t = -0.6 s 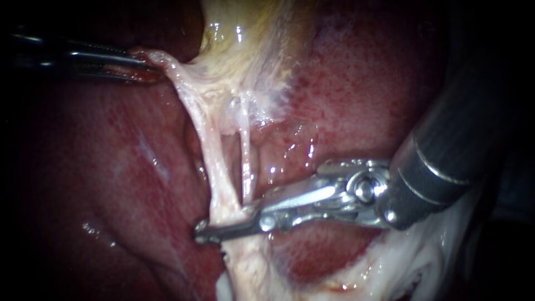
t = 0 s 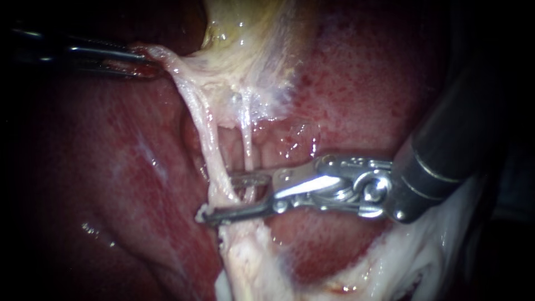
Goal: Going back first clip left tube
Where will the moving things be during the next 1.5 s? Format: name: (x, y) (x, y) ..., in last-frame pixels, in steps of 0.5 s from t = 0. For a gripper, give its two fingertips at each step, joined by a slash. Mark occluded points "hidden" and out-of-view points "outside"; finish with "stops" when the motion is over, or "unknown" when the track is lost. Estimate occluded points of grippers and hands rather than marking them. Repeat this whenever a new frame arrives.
white surgical clip: (221, 213) (221, 212) (224, 213) (235, 221)
gallbladder with two tubes: (241, 69) (241, 69) (243, 70) (250, 74)
left gripper: (157, 60)/(156, 73) (157, 60)/(156, 73) (164, 64)/(162, 77) (189, 81)/(186, 93)
right gripper: (210, 179)/(203, 219) (284, 151)/(276, 202) (338, 140)/(338, 197) (339, 143)/(341, 201)

